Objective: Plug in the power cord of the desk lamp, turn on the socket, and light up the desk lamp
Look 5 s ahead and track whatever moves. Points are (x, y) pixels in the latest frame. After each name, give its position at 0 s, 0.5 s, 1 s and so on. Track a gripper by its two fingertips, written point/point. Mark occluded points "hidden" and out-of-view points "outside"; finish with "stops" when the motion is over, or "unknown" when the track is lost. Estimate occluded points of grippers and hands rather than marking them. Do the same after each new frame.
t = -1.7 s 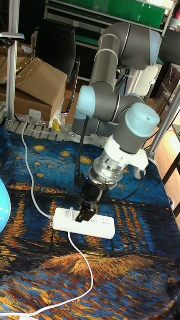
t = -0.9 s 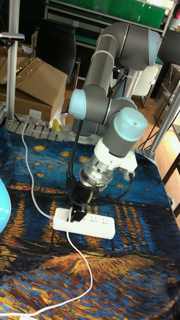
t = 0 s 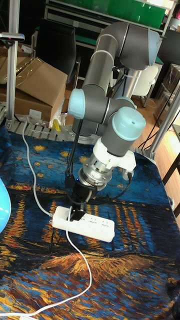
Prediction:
white lamp plug: (69, 213) (69, 212) (69, 211) (70, 209) (71, 208) stops
black two-finger gripper: (69, 221)/(70, 219) (67, 220)/(68, 219) (67, 220)/(68, 218) (69, 218)/(70, 217) (72, 217)/(72, 215) (76, 215)/(77, 213) (83, 212)/(84, 210) (90, 212)/(91, 211) (94, 213)/(96, 212) (99, 213)/(100, 212) (99, 213)/(100, 212)

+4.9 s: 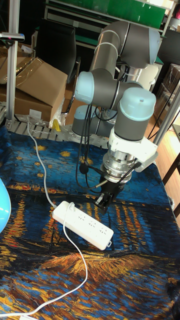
black two-finger gripper: (102, 213)/(103, 212) (87, 213)/(88, 212) (72, 213)/(73, 212) (64, 213)/(66, 212) (62, 212)/(64, 211) (59, 211)/(61, 209) (58, 211)/(59, 210) (58, 213)/(60, 212) (63, 215)/(65, 214) (64, 215)/(66, 214) (64, 214)/(66, 213)

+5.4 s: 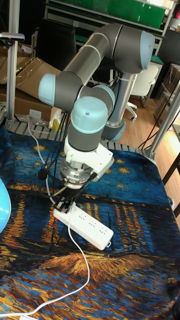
black two-finger gripper: (64, 213)/(66, 212) (65, 213)/(67, 212) (66, 214)/(67, 213) (66, 214)/(68, 213) (66, 215)/(68, 214) (66, 216)/(68, 215) (66, 217)/(67, 215) (65, 217)/(67, 216) (65, 217)/(67, 216) (66, 216)/(68, 215) (64, 215)/(65, 213)

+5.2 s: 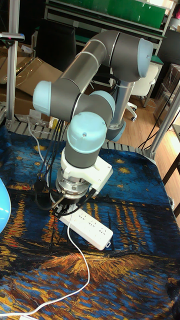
black two-finger gripper: (63, 214)/(64, 213) (64, 214)/(66, 213) (66, 213)/(68, 212) (65, 214)/(67, 213) (64, 216)/(66, 214) (62, 217)/(64, 216) (60, 220)/(62, 219) (61, 219)/(62, 218) (61, 218)/(63, 217) (62, 217)/(64, 216) (63, 220)/(65, 219)

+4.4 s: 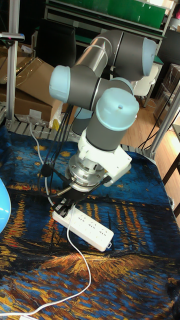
black two-finger gripper: (62, 217)/(64, 216) (63, 219)/(64, 218) (63, 222)/(65, 221) (48, 231)/(50, 231) (28, 243)/(30, 244) (18, 245)/(20, 246) (8, 247)/(11, 248) (4, 249)/(6, 250) (2, 250)/(3, 251) (0, 252)/(0, 253) (0, 258)/(0, 259)

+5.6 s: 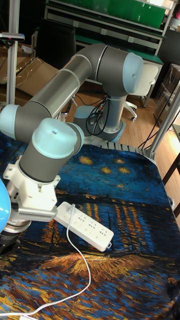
black two-finger gripper: (0, 259)/(0, 260) (0, 258)/(0, 258) (0, 256)/(0, 257) (0, 256)/(0, 257) (0, 257)/(0, 258) (0, 258)/(0, 259) (0, 257)/(0, 258) (0, 256)/(0, 257) (0, 254)/(0, 255) (0, 251)/(2, 252) (19, 239)/(21, 239)

